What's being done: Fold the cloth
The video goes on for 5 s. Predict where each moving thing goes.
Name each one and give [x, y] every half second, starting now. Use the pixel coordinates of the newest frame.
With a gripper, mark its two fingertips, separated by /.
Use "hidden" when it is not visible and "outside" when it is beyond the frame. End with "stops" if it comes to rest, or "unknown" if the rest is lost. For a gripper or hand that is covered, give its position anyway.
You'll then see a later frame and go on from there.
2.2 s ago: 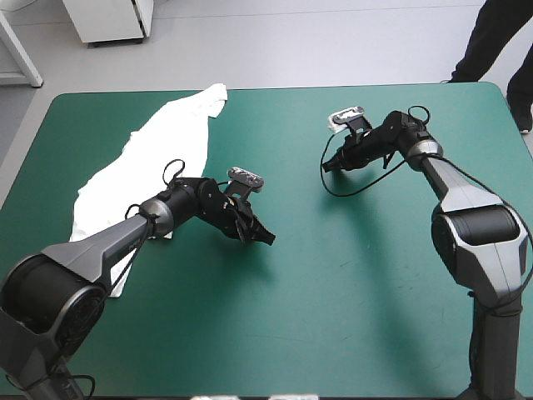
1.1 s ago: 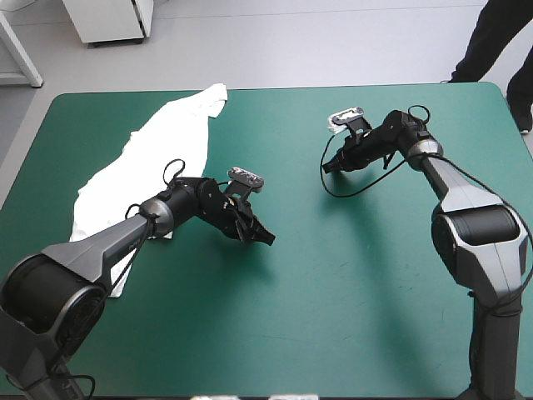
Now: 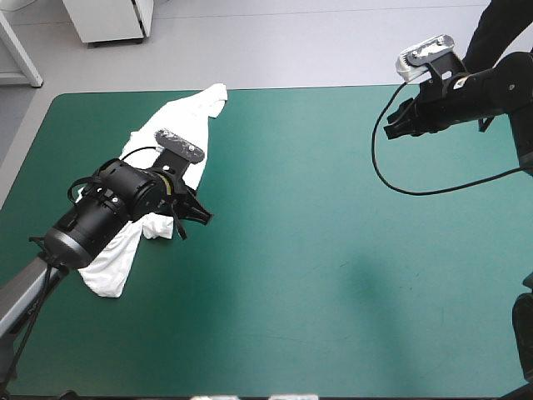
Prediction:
white t-shirt: [143, 185] [143, 185] [143, 185] [143, 185] [145, 186] [195, 201] [246, 227] [270, 237] stops
left gripper: [183, 214]/[187, 212] [141, 186]/[156, 176] [134, 178]/[150, 167] [150, 184]/[160, 176] [156, 185]/[159, 182] [225, 203]/[228, 200] [276, 235]/[279, 232] [276, 219]/[283, 214] [233, 197]/[253, 178] [194, 240]/[216, 220] [165, 287]/[186, 267]

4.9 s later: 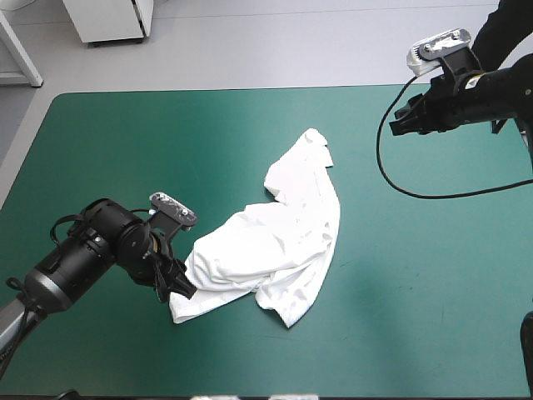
white t-shirt: [270, 238] [270, 238] [270, 238] [270, 238] [270, 237] [270, 237] [270, 237] [269, 235] [282, 211] [286, 148] [283, 171]
left gripper: [162, 286]/[183, 266] [176, 294]/[197, 275] [178, 295]/[194, 279] [179, 287]/[182, 284] [180, 286]/[184, 283] [182, 285]/[185, 282] [183, 284]/[187, 282] [182, 281]/[186, 278] [160, 213]/[163, 210] [86, 132]/[87, 128] [15, 105]/[15, 100]
right gripper: [422, 132]/[409, 102] [422, 132]/[409, 102] [423, 133]/[410, 103] [404, 136]/[393, 110] [377, 146]/[367, 125] [349, 156]/[340, 139] [321, 166]/[315, 153] [320, 163]/[317, 158] [379, 113]/[376, 110] [456, 38]/[454, 33] [500, 31]/[500, 25]

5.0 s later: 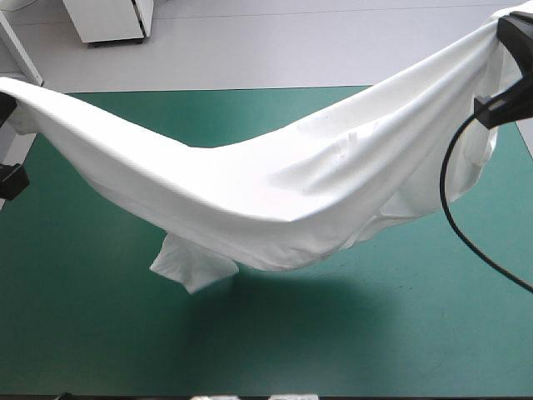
white t-shirt: [283, 170] [288, 230] [285, 229] stops
left gripper: [13, 105]/[14, 100] [101, 126]/[103, 121] [167, 122]/[169, 119] [180, 148]/[183, 146] [180, 154]/[192, 142] [176, 179]/[195, 159] [172, 221]/[192, 201] [169, 264]/[189, 244] [178, 268]/[195, 250] [180, 262]/[183, 260] [176, 253]/[179, 250]
right gripper: [501, 30]/[501, 23] [436, 113]/[435, 108] [403, 125]/[400, 121] [389, 134]/[386, 130] [392, 139]/[385, 126] [401, 161]/[389, 138] [409, 194]/[396, 169] [418, 228]/[403, 200] [416, 236]/[401, 209] [402, 253]/[389, 231] [393, 247]/[386, 236]

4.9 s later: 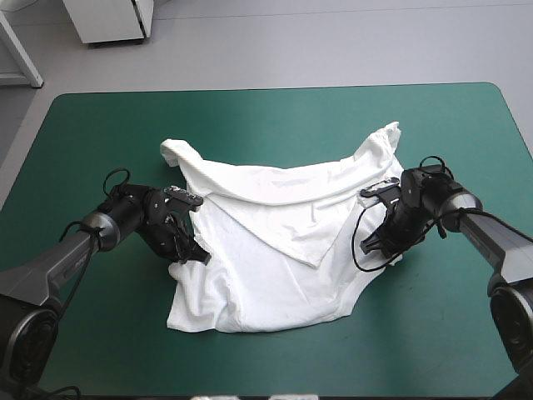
white t-shirt: [284, 234] [279, 212] [274, 189] [273, 173] [277, 171] [286, 210] [295, 227] [293, 233] [289, 238] stops
left gripper: [180, 262]/[183, 260] [153, 203]/[155, 199] [125, 143]/[127, 138] outside outside [77, 88]/[77, 82] [131, 129]/[133, 126] [158, 142]/[160, 138] [175, 145]/[179, 141] [180, 146]/[185, 143] [176, 149]/[183, 141]
right gripper: [391, 257]/[383, 246] [408, 193]/[403, 185] [425, 130]/[422, 124] outside outside [518, 4]/[516, 0] [432, 40]/[429, 35] [394, 77]/[392, 73] [373, 113]/[371, 110] [377, 130]/[371, 118] [388, 140]/[378, 119]

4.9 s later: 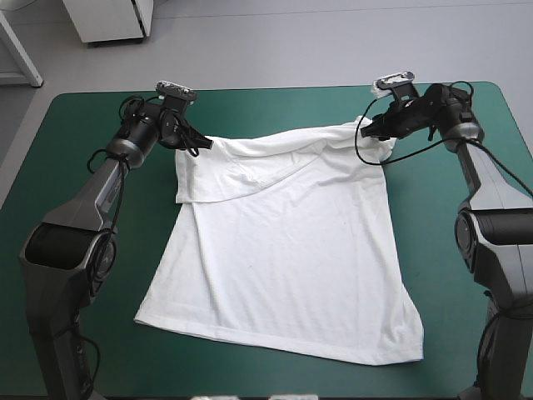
white t-shirt: [288, 240] [288, 240] [288, 240] [288, 240] [288, 240] [288, 240] [288, 240] [288, 240] [288, 239] [285, 227] [263, 187]
left gripper: [182, 148]/[187, 143] [156, 154]/[169, 135] [140, 225]/[157, 200] [137, 311]/[156, 287] [145, 319]/[161, 295] [148, 314]/[152, 310] [148, 314]/[152, 311] [148, 314]/[152, 311] [148, 314]/[152, 311] [149, 268]/[152, 264] [110, 161]/[111, 156]
right gripper: [383, 139]/[374, 119] [403, 144]/[391, 118] [405, 192]/[391, 161] [408, 253]/[393, 222] [411, 256]/[395, 225] [412, 283]/[396, 254] [424, 342]/[407, 312] [413, 340]/[399, 313] [411, 331]/[406, 324] [394, 283]/[392, 279] [414, 160]/[412, 155]

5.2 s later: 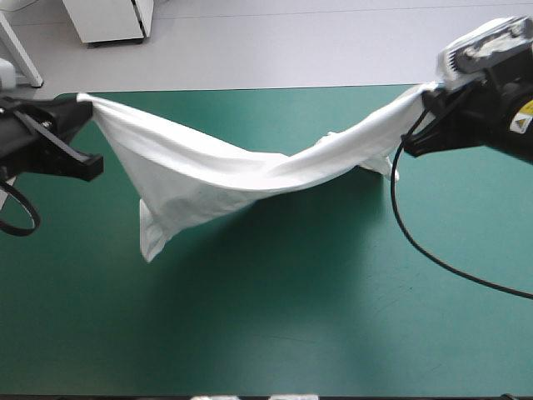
white t-shirt: [252, 168] [302, 144] [288, 58] [304, 50] [311, 95] [309, 132] [307, 167] [310, 206] [310, 232] [309, 238] [309, 239]
left gripper: [89, 111]/[90, 105] outside outside outside [187, 60]/[190, 57] [191, 136]/[194, 133] [176, 209]/[179, 205] [157, 284]/[160, 280] [153, 331]/[156, 327] [151, 340]/[157, 332] [148, 314]/[163, 288]
right gripper: [426, 102]/[424, 96] outside outside outside [412, 56]/[410, 53] [403, 141]/[401, 138] [418, 209]/[415, 205] [441, 263]/[439, 259] [442, 320]/[440, 316] [443, 332]/[438, 322] [446, 312]/[431, 280]

